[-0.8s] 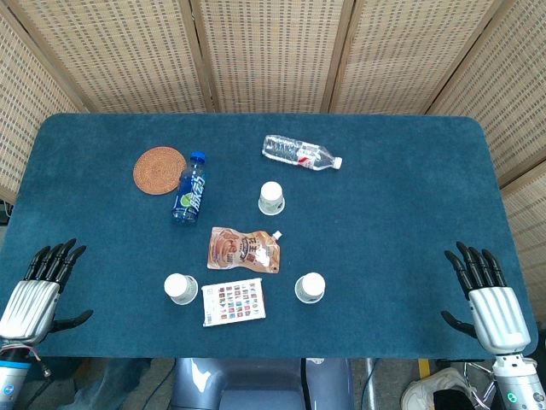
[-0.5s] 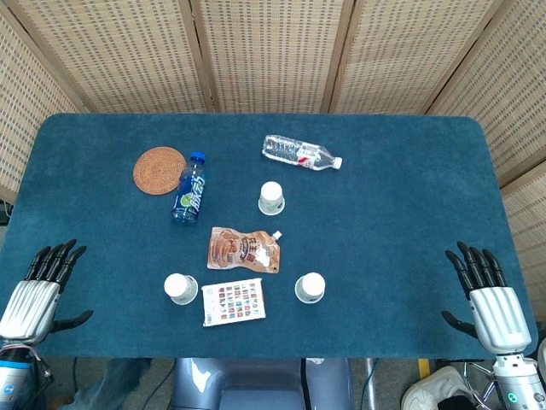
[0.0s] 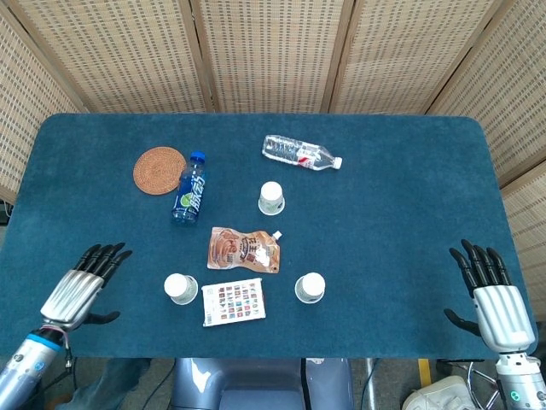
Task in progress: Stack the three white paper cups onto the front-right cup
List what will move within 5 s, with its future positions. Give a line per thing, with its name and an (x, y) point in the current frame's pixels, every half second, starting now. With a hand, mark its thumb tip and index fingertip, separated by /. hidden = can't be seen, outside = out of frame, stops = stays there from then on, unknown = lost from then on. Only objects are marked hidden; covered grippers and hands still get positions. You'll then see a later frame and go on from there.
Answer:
white paper cup: (181, 289) (181, 289) (183, 286) (234, 274) (293, 279) (304, 283) (313, 286) stops
left robot hand: (119, 313)/(131, 251) (151, 305)/(169, 255) (172, 298)/(189, 264) (220, 286)/(242, 251) (278, 289)/(306, 259) (292, 293)/(322, 263) (298, 288)/(331, 254) (249, 250)/(281, 195) (125, 237)/(119, 172) (88, 264)/(70, 200) (90, 266)/(75, 202)
right robot hand: (444, 310)/(450, 249) (446, 308)/(452, 246) (447, 306)/(454, 245) (454, 301)/(463, 240) (462, 296)/(476, 235) (469, 295)/(486, 233) (474, 294)/(492, 233) (468, 295)/(482, 234) (448, 278)/(450, 218) (369, 241)/(343, 190) (276, 220)/(243, 174)

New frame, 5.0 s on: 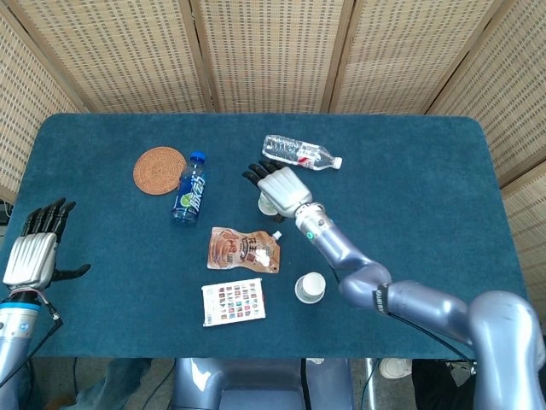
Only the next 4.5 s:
white paper cup: (271, 198) (272, 198) (270, 197) (260, 193) (300, 229) (322, 259) (329, 280) (317, 285) (311, 286) (311, 287)
left robot hand: (90, 266)/(75, 202) (91, 265)/(77, 202) (93, 265)/(80, 203) (96, 267)/(84, 204) (96, 267)/(84, 203) (98, 264)/(88, 201) (100, 263)/(92, 201) stops
right robot hand: (276, 220)/(243, 174) (275, 213)/(254, 175) (273, 206)/(262, 174) (264, 202)/(254, 171) (308, 239)/(295, 205) (330, 270)/(315, 237) (337, 291)/(321, 259) (325, 295)/(307, 264) (324, 296)/(297, 258) (333, 299)/(291, 249)

